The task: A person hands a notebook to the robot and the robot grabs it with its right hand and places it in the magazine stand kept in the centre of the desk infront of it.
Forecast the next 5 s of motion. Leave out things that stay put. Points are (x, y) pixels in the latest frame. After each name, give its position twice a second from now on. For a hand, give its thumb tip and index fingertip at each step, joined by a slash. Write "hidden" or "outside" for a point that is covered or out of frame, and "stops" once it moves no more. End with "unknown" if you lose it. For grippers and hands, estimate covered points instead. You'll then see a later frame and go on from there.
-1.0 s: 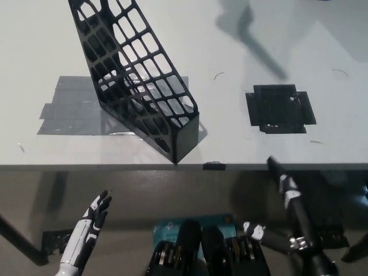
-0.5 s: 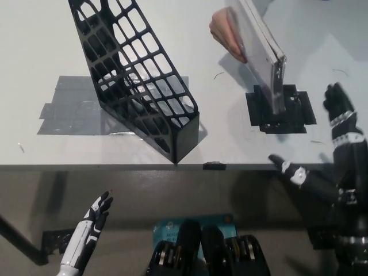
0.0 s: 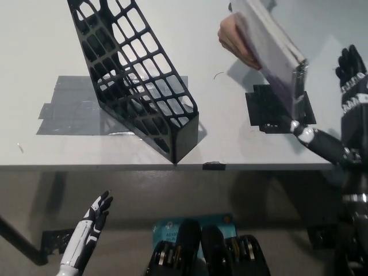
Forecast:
purple spiral notebook: (269, 49) (282, 54) (278, 48) (273, 50) (270, 54) (278, 15) (249, 3) (197, 8) (181, 12) (185, 9) (183, 8)
left robot hand: (108, 212)/(108, 191) (108, 204)/(109, 184) (108, 206)/(111, 181) (109, 205)/(112, 179) (109, 203)/(112, 178) (109, 202)/(112, 177) (108, 201)/(111, 176) (108, 198)/(111, 173) stops
right robot hand: (282, 118)/(352, 46) (260, 79)/(320, 14) (260, 55)/(301, 5) (259, 60)/(296, 27) (262, 59)/(295, 38) (302, 12)/(330, 8) (290, 0)/(316, 0) (222, 0)/(250, 0) (197, 0)/(226, 0) (199, 0)/(228, 0) (193, 0)/(223, 0)
human hand: (263, 45)/(260, 68) (269, 50)/(265, 73) (257, 39)/(251, 62) (246, 44)/(236, 69) (226, 46)/(202, 71) outside outside outside outside outside outside

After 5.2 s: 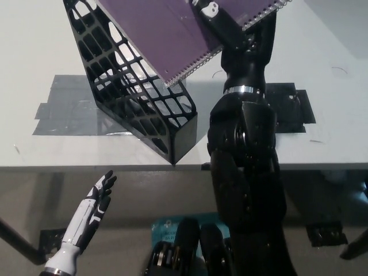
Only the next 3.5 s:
purple spiral notebook: (181, 8) (171, 19) (169, 32) (152, 50) (124, 66) (122, 67) stops
left robot hand: (109, 197)/(112, 171) (109, 192)/(112, 166) (109, 191)/(112, 165) (110, 190)/(113, 164) (111, 187)/(114, 162) (112, 186)/(115, 162) (119, 206)/(124, 179) (126, 226)/(133, 198)
right robot hand: (189, 0)/(219, 0) (171, 4)/(201, 0) (162, 17)/(193, 3) (158, 27)/(197, 5) (151, 24)/(214, 0) (199, 7)/(287, 0) (267, 88)/(349, 41) (258, 209)/(309, 139)

